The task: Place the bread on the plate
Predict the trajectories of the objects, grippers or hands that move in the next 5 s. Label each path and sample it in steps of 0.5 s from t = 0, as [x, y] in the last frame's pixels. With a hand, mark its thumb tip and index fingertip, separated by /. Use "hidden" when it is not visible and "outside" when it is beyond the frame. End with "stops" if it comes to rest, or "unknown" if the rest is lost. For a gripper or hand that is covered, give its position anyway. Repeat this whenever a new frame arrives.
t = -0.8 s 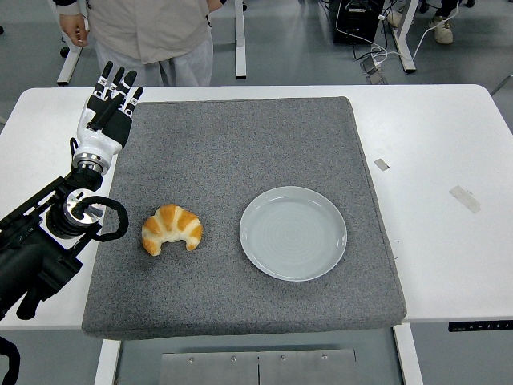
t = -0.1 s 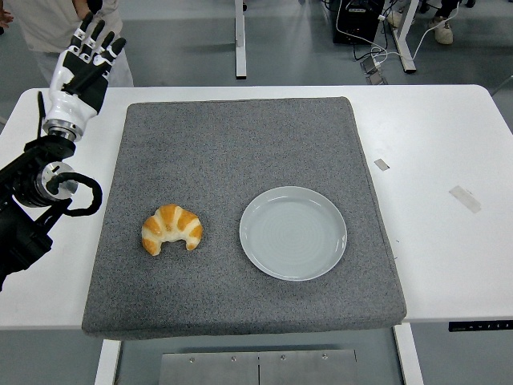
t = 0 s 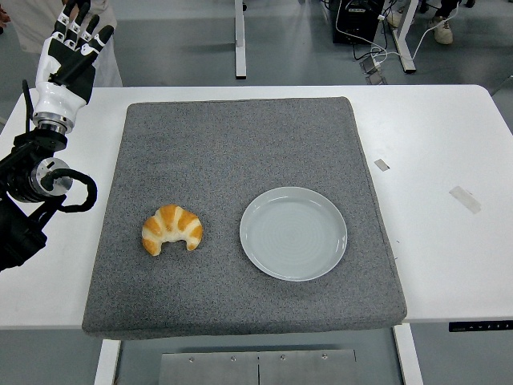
croissant: [172, 228] [172, 228] [172, 228] [172, 228] [172, 228] [172, 228] [172, 228] [171, 224] [171, 219] [179, 187] [202, 115]
black and white robot hand: [96, 54]/[111, 27] [156, 44]/[148, 16] [165, 100]/[172, 46] [152, 209]/[201, 147] [145, 233]/[202, 182] [156, 257]/[213, 211] [156, 252]/[211, 207] [166, 241]/[204, 215] [173, 232]/[201, 217] [181, 200]/[209, 184] [204, 131]/[235, 112]

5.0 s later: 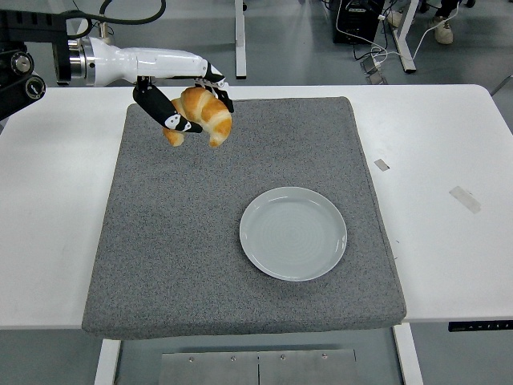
croissant: [199, 115] [262, 128] [295, 157] [301, 184] [293, 203] [285, 217] [283, 226] [284, 230] [280, 231] [295, 222] [296, 224]
black and white robot hand: [201, 130]/[232, 111] [264, 144]/[299, 129] [296, 171]/[332, 161] [302, 197]/[336, 190] [294, 215]/[327, 208] [285, 228]/[316, 222] [284, 237]/[314, 231] [285, 242]/[314, 236] [281, 242]/[309, 236] [281, 241]/[335, 216] [303, 204]/[358, 150]

